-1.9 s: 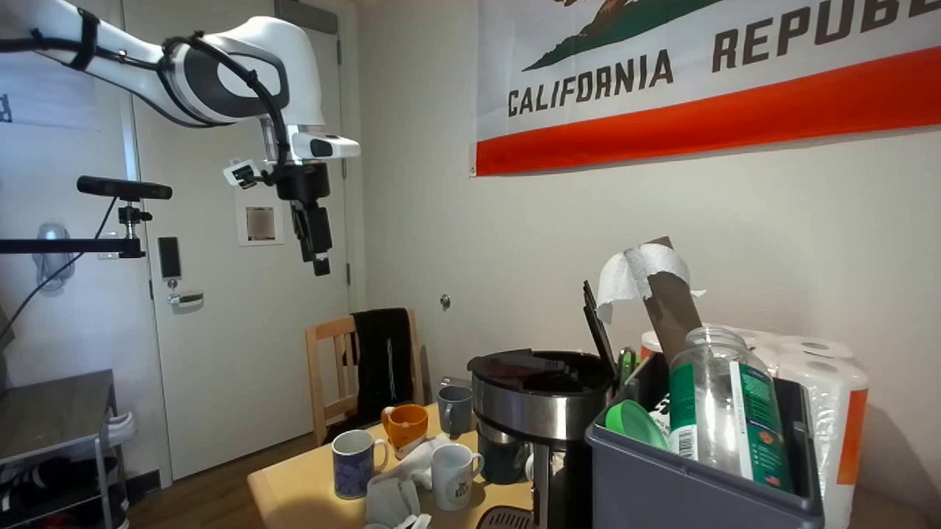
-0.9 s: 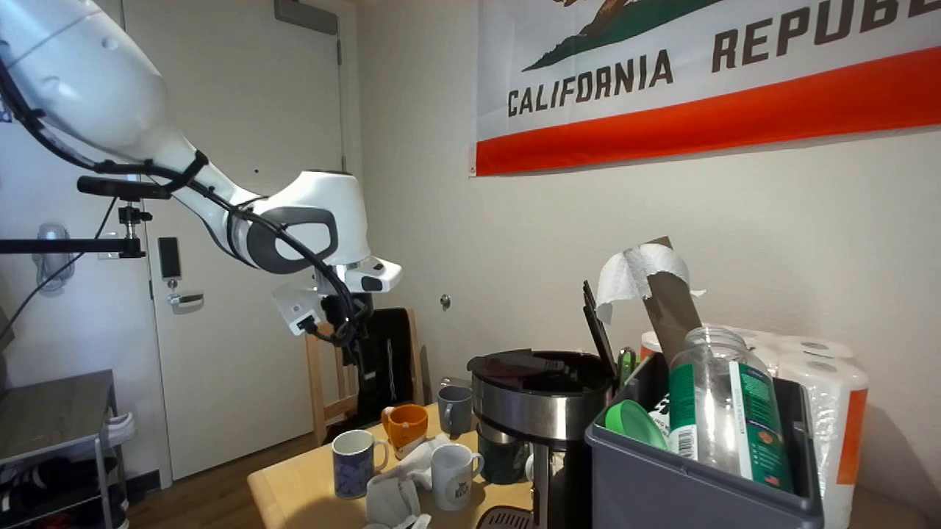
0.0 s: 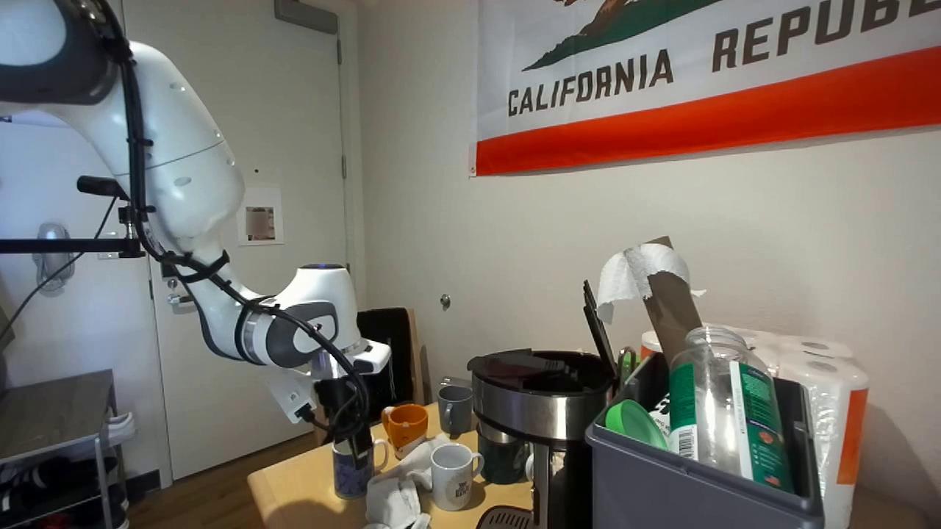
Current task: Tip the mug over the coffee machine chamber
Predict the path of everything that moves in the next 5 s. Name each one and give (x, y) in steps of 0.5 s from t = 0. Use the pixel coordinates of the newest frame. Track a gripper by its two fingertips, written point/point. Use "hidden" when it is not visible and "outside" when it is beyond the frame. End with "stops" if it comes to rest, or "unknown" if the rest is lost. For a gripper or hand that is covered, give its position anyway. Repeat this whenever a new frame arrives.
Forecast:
blue patterned mug with white handle: (356, 463) (354, 463) (352, 463) (346, 465) (355, 435) (379, 374) (418, 313) (458, 293) (493, 288) (510, 289) (524, 292)
gripper: (363, 464)/(343, 440) (356, 476)/(341, 459) (358, 474)/(347, 461) (352, 469)/(351, 467) (349, 463)/(349, 461) (379, 383)/(379, 382) (423, 311)/(422, 310) (468, 283)/(467, 282) (496, 291)/(495, 290) (507, 302)/(507, 299) (518, 308)/(519, 305)

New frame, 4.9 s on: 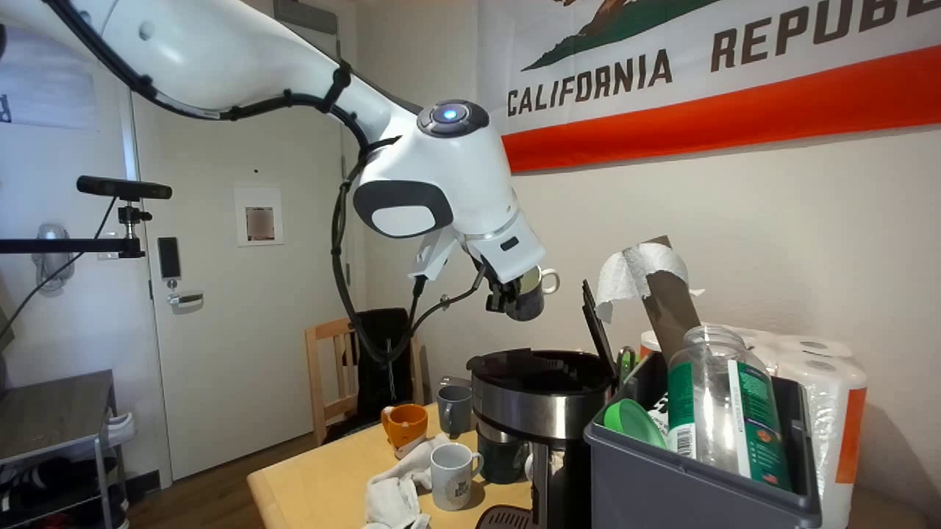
blue patterned mug with white handle: (523, 292) (527, 291) (525, 295) (523, 295) (522, 292) (525, 287) (529, 281) (512, 275) (456, 266) (398, 280) (369, 340)
gripper: (517, 308)/(518, 304) (519, 315)/(520, 311) (513, 323)/(514, 320) (509, 326)/(510, 322) (509, 321)/(510, 318) (517, 312)/(519, 309) (519, 309)/(520, 305) (510, 303)/(511, 300) (457, 283)/(458, 279) (398, 293)/(398, 290) (371, 346)/(370, 344)

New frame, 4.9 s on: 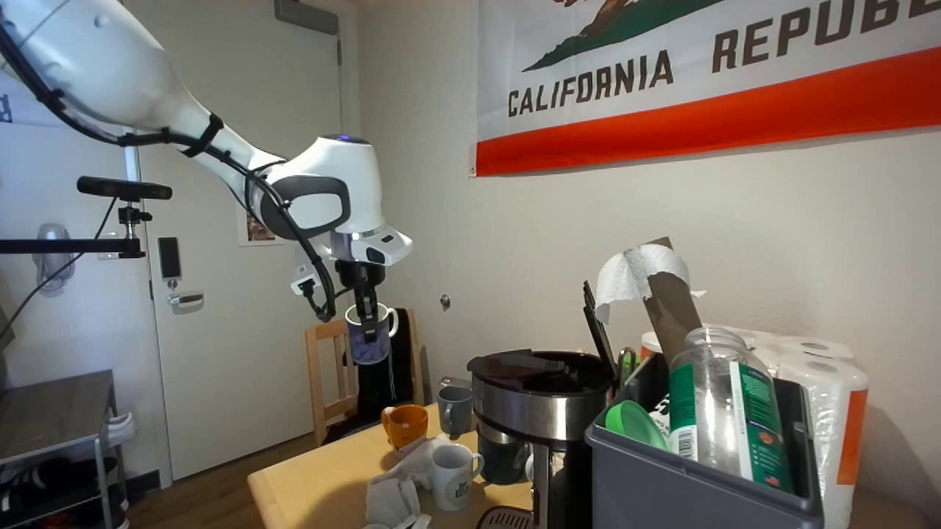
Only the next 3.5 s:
blue patterned mug with white handle: (370, 334) (357, 384) (348, 423) (340, 452) (337, 463) stops
gripper: (373, 339)/(373, 337) (361, 390)/(360, 388) (354, 430)/(353, 428) (343, 461)/(342, 459) (340, 469)/(340, 467) (348, 457)/(345, 442) (361, 393)/(352, 372) (388, 302)/(377, 289)

